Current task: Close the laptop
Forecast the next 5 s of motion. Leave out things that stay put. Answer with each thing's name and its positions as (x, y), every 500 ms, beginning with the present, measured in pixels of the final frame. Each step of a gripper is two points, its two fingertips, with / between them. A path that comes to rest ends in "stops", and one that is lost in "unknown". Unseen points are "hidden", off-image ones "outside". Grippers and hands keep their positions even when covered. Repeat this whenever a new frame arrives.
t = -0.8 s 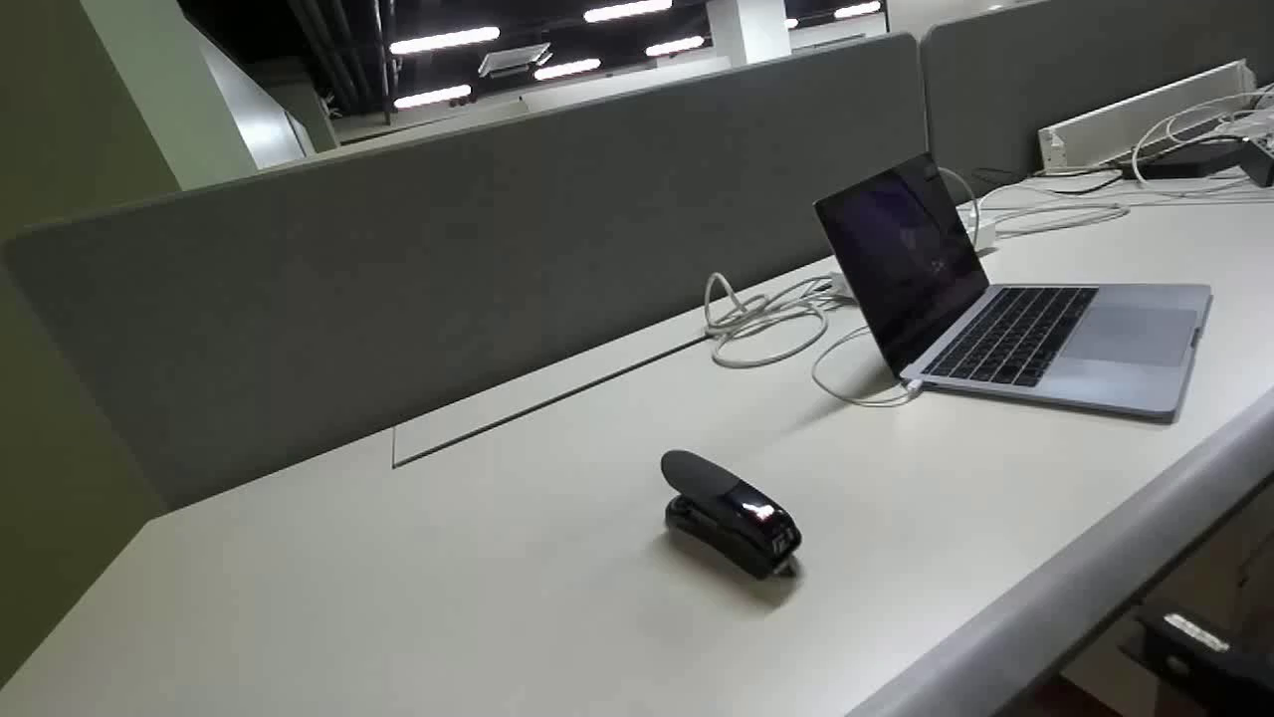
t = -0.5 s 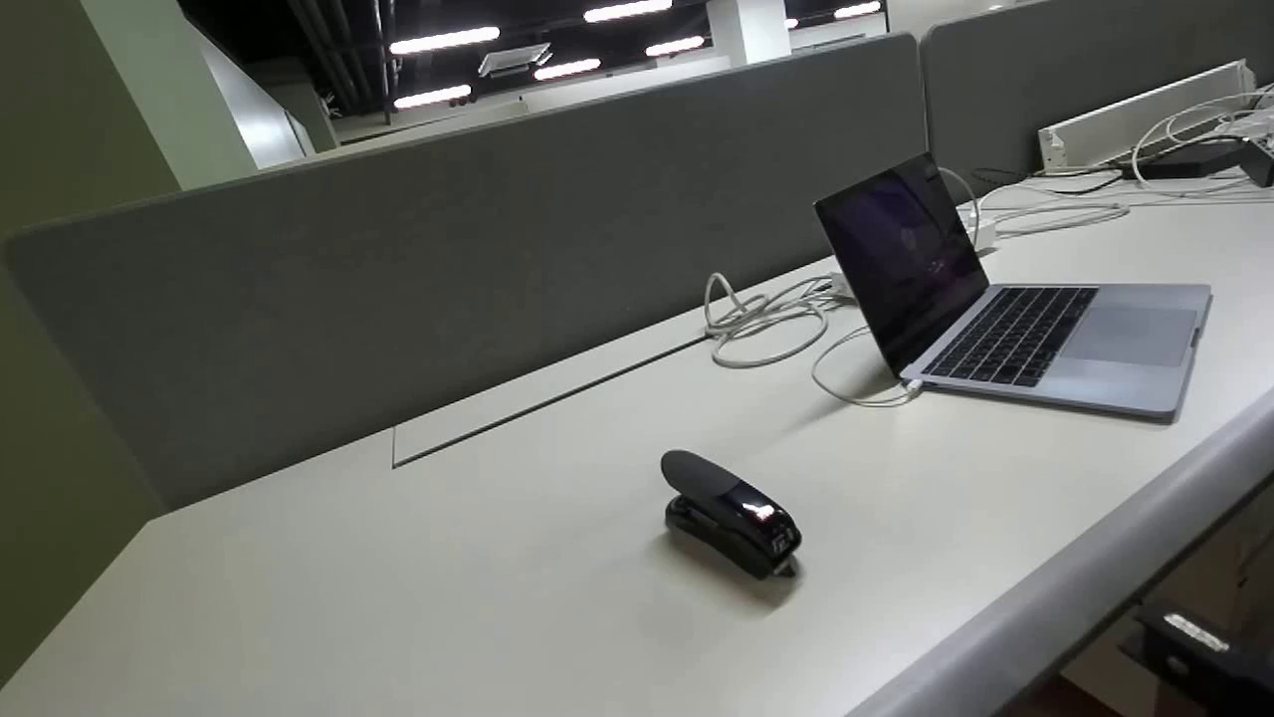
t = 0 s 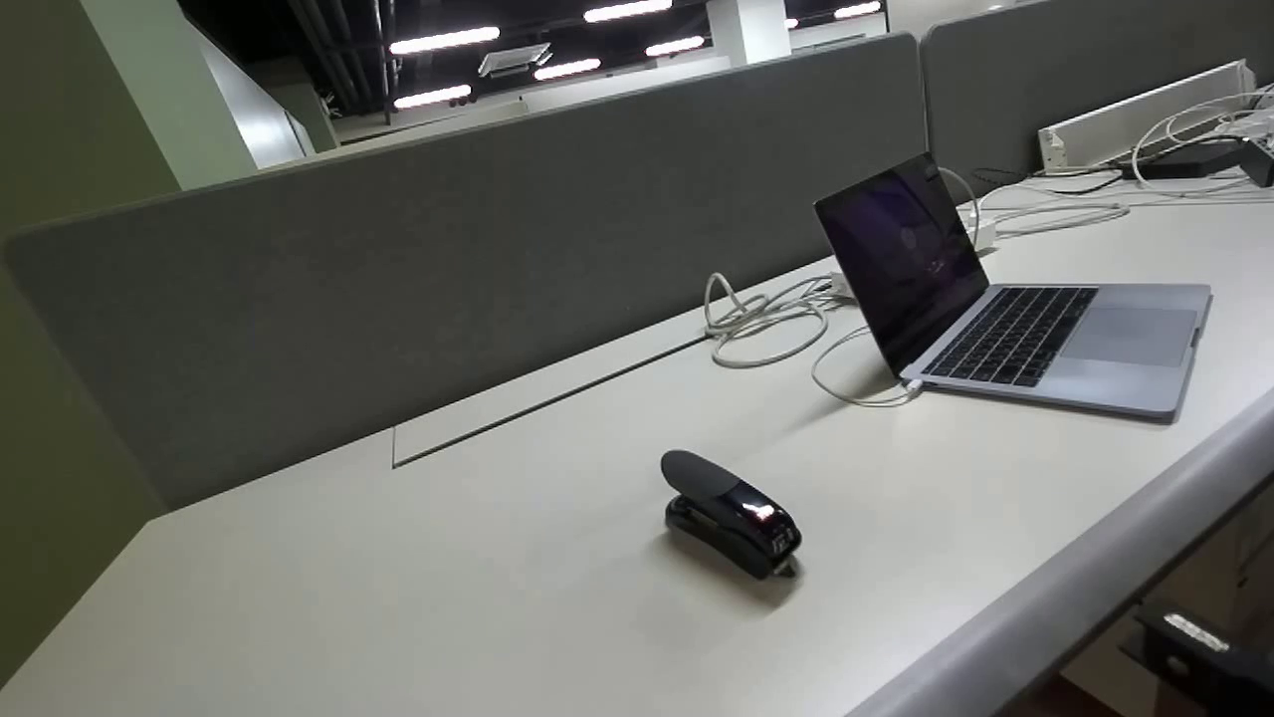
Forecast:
robot gripper: outside outside outside outside outside (920, 30)/(953, 26) (914, 49)/(945, 47) (892, 96)/(928, 86) (857, 143)/(895, 127) (834, 171)/(869, 153) (839, 184)/(873, 167)

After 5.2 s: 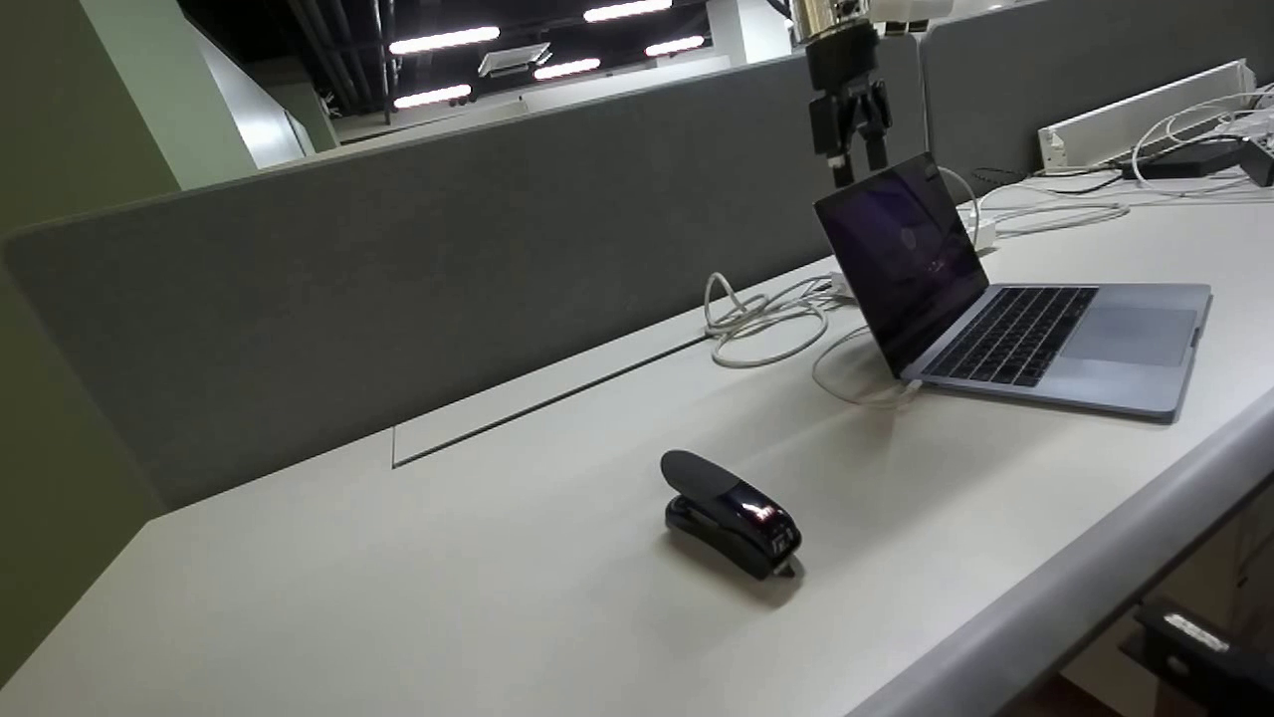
grey laptop: (1001, 307) (1003, 307) (1017, 305) (1042, 305) (1059, 315) (1062, 319) (1065, 323) (1067, 328) (1069, 334) (1071, 344) (1071, 349)
robot gripper: (846, 187)/(880, 171) (859, 189)/(893, 169) (882, 185)/(918, 163) (943, 191)/(984, 163) (1021, 217)/(1079, 191) (1065, 224)/(1122, 191) (1109, 231)/(1165, 191) (1130, 261)/(1166, 216) (1152, 291)/(1168, 242) (1175, 328)/(1185, 280) (1190, 343)/(1200, 297)

